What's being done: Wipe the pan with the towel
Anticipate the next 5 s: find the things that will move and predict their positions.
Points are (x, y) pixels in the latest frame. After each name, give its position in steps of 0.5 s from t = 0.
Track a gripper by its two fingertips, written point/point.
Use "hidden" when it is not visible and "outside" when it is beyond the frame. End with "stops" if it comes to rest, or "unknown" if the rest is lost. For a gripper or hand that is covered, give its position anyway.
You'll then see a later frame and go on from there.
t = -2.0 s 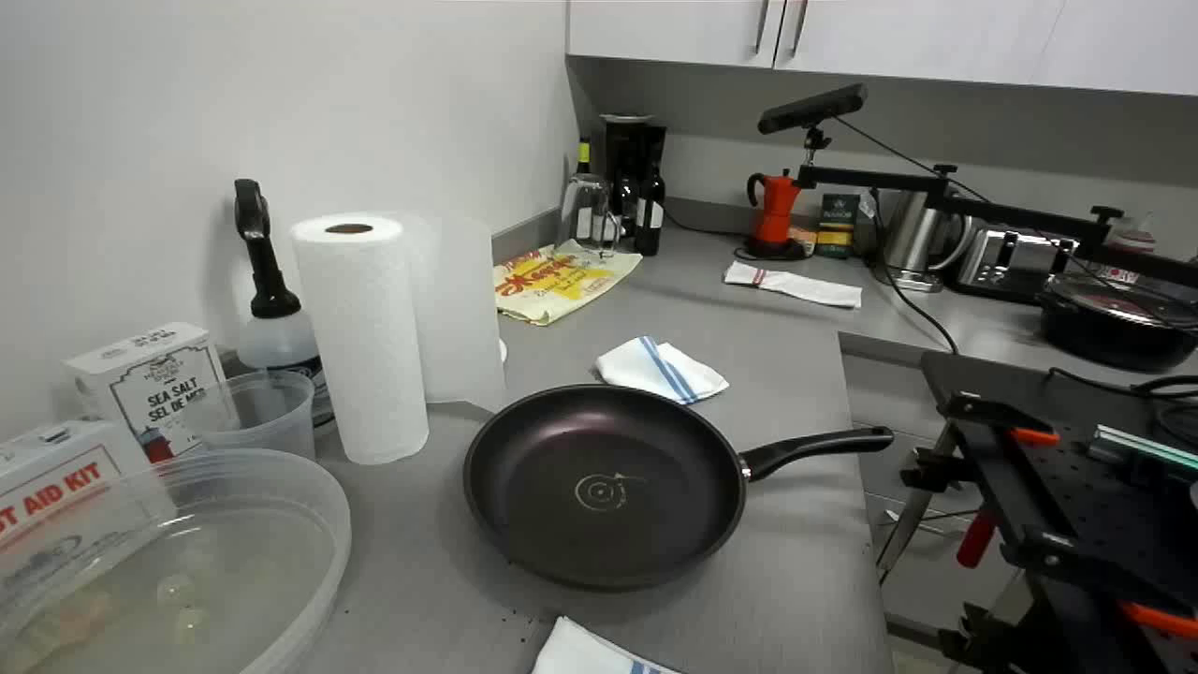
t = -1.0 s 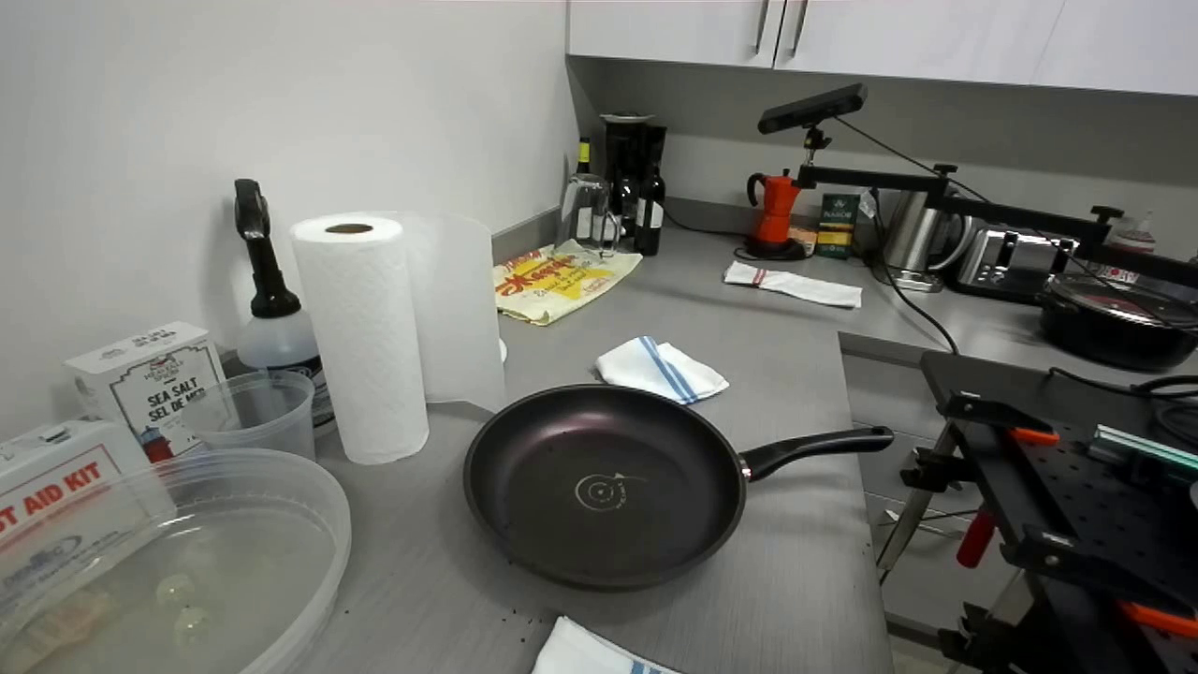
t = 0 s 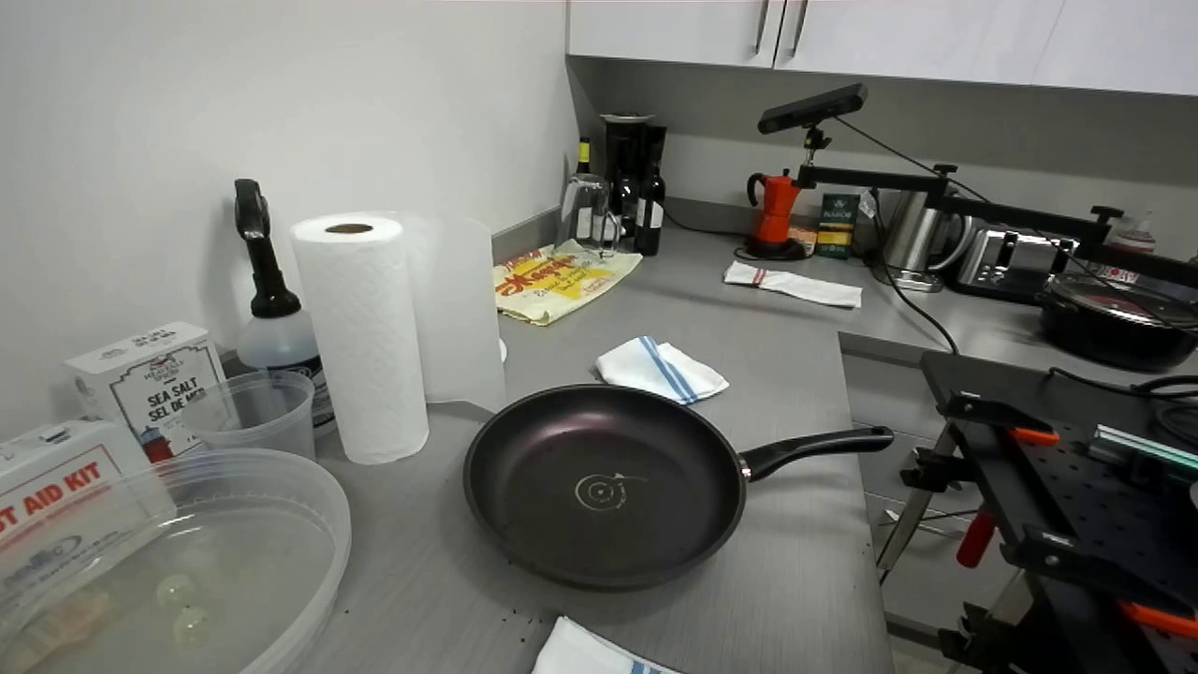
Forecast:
gripper: outside outside outside (773, 29)/(758, 28) (768, 117)/(725, 127) (763, 171)/(707, 184) (761, 221)/(704, 236) (747, 260)/(692, 273) (738, 298)/(685, 308) (724, 320)/(675, 331) (718, 336)/(671, 349)

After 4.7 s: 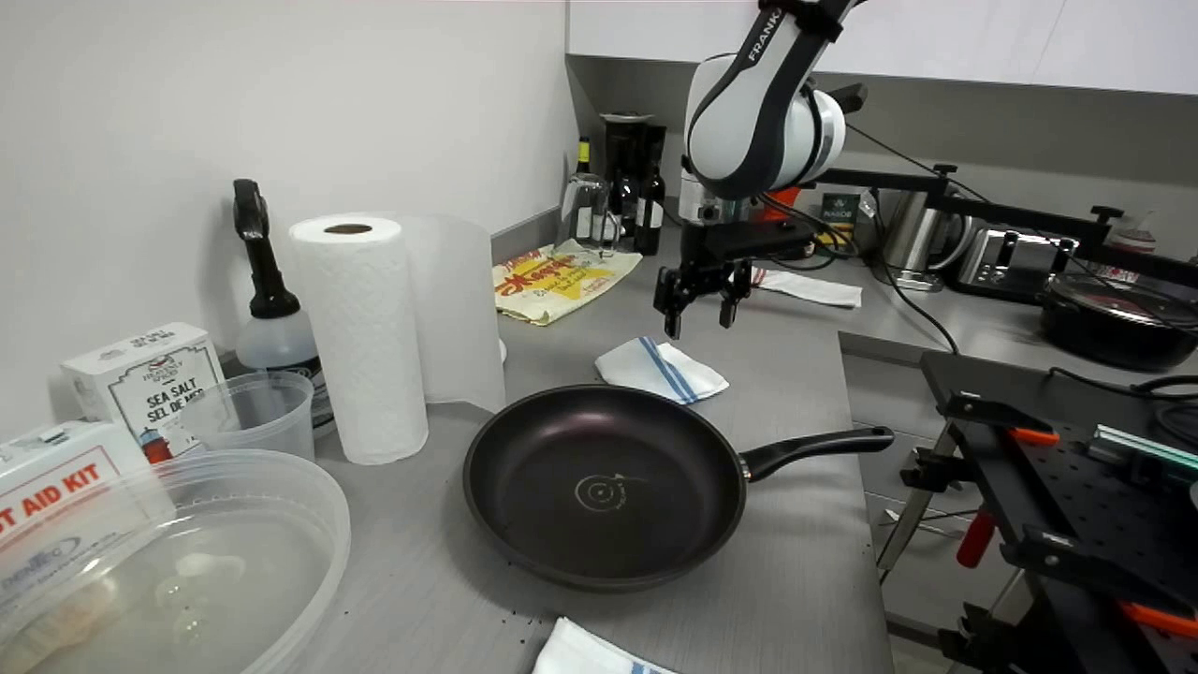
white towel with blue stripes: (661, 371) (661, 371) (661, 371) (661, 371) (661, 371) (662, 371) (663, 372) (661, 372) (650, 370) (628, 344) (592, 290)
gripper: (723, 326)/(675, 338) (712, 341)/(666, 355) (700, 355)/(655, 369) (700, 365)/(656, 380) (694, 368)/(651, 383) (689, 372)/(652, 385) (675, 379)/(663, 383) (671, 380)/(667, 382) (657, 382)/(653, 383) (644, 359)/(640, 360) (613, 285)/(609, 286)

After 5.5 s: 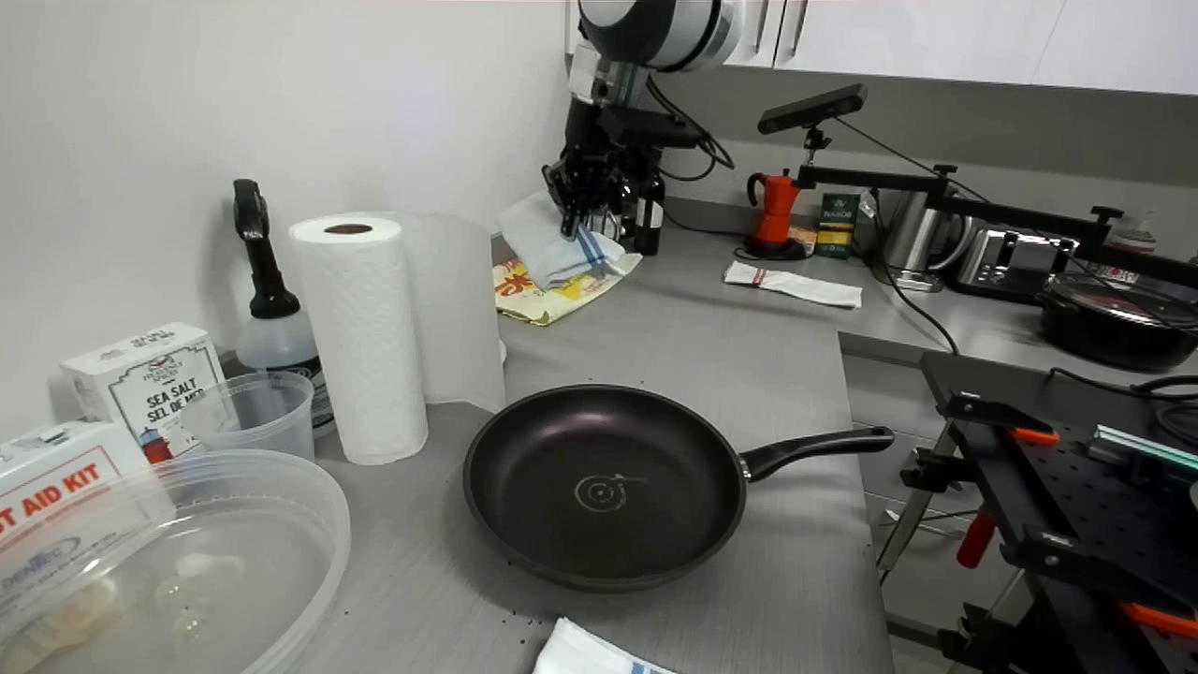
white towel with blue stripes: (560, 240) (554, 252) (583, 284) (621, 321) (653, 350) (654, 377) (645, 396) (630, 403) (627, 404) (632, 411) (637, 421)
gripper: (574, 238)/(570, 238) (569, 244)/(565, 244) (602, 274)/(598, 276) (647, 310)/(644, 313) (673, 334)/(671, 337) (677, 362)/(675, 365) (665, 382)/(662, 386) (644, 388)/(641, 392) (643, 389)/(641, 393) (648, 395)/(645, 399) (654, 406)/(652, 410)

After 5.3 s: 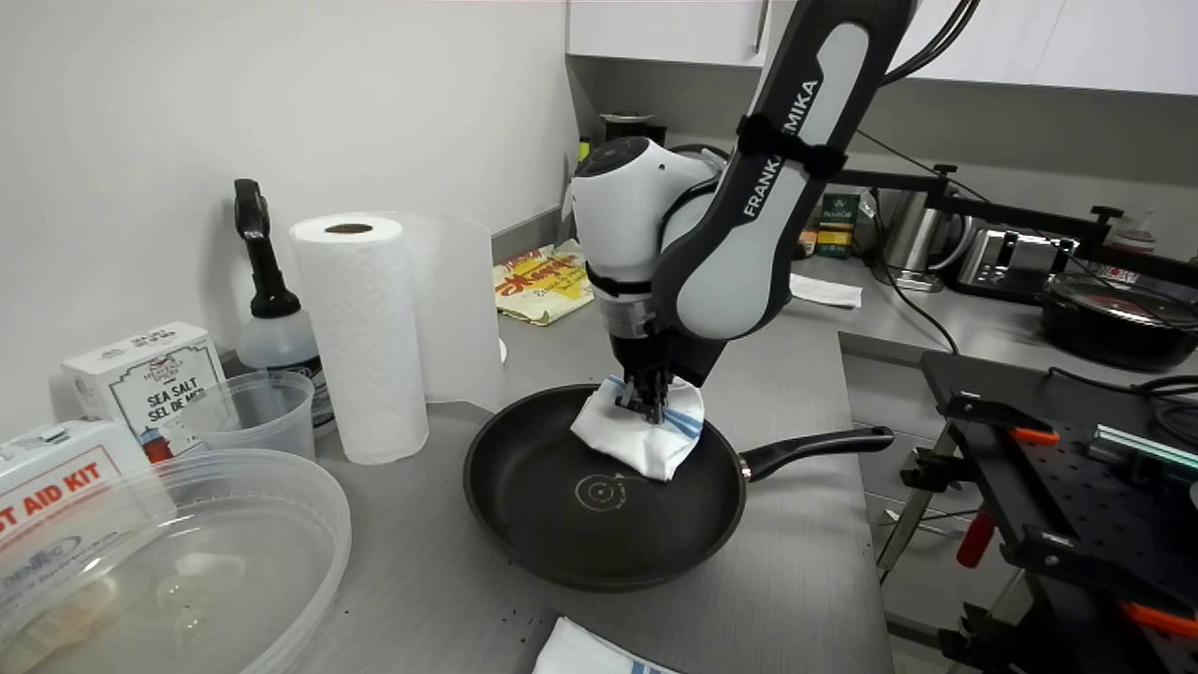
white towel with blue stripes: (640, 427) (640, 449) (635, 488) (623, 521) (610, 533) (585, 529) (566, 478) (568, 373) (581, 296) (624, 296) (668, 296)
gripper: (658, 415)/(655, 419) (660, 442)/(657, 447) (650, 486)/(647, 491) (636, 526)/(631, 530) (622, 551)/(617, 555) (602, 539)/(596, 542) (567, 497)/(561, 500) (571, 386)/(567, 388) (600, 269)/(597, 271) (655, 254)/(653, 255) (694, 271)/(691, 272)

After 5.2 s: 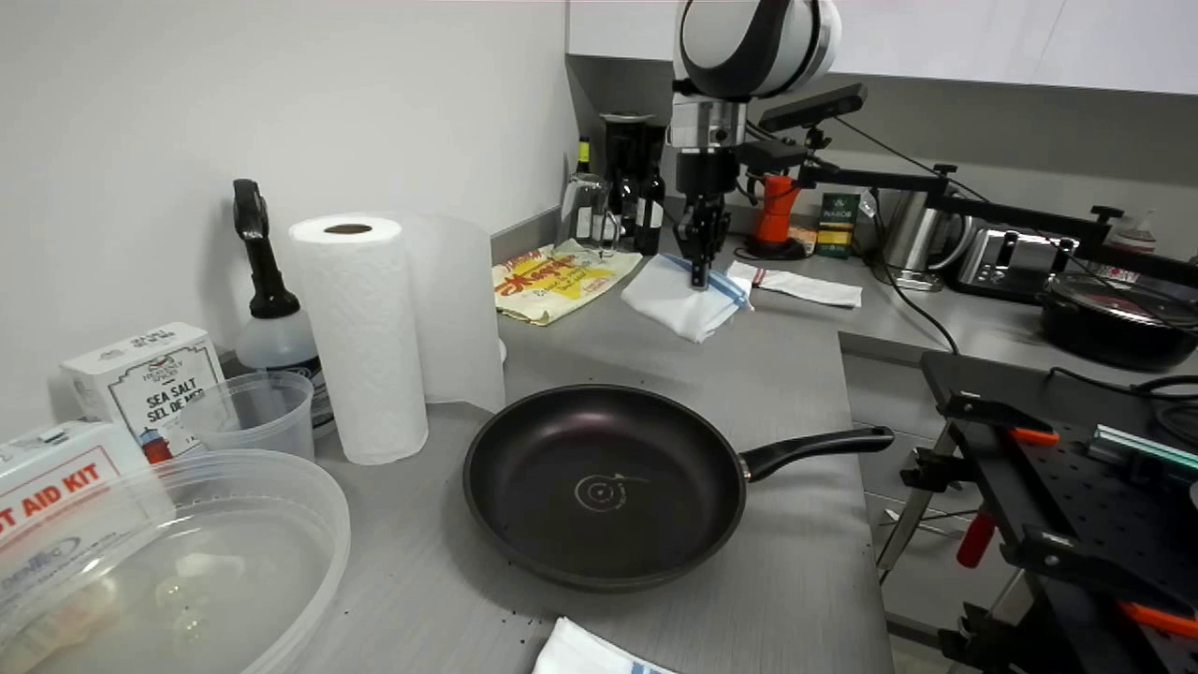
white towel with blue stripes: (685, 296) (697, 334) (708, 371) (702, 376) (699, 380) (698, 384) stops
gripper: (703, 286)/(700, 288) (723, 334)/(720, 335) (724, 363)/(722, 365) (713, 370)/(710, 372) (710, 376)/(706, 378) (711, 380)/(707, 382) (717, 373)/(694, 385) (713, 357)/(677, 374) (684, 310)/(647, 323) (679, 247)/(641, 255) (698, 168)/(665, 170)

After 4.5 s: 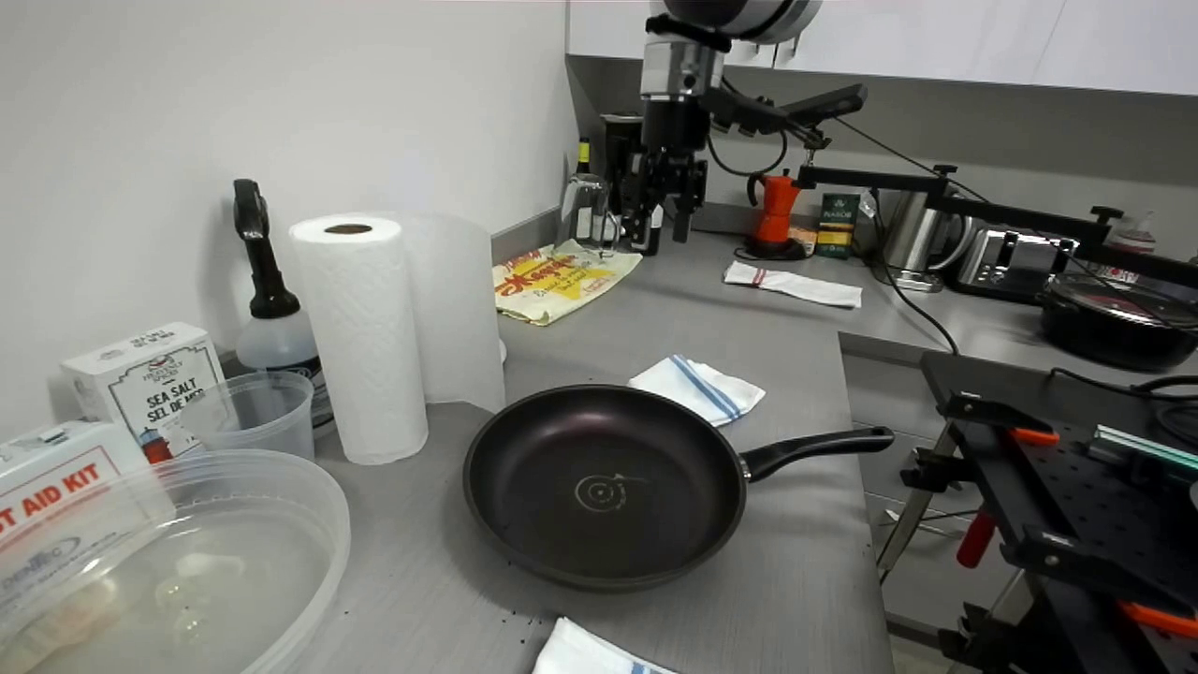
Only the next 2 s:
gripper: (679, 242)/(642, 250) (701, 163)/(668, 164) (761, 122)/(740, 115) (821, 140)/(818, 136) (849, 160)/(856, 163)

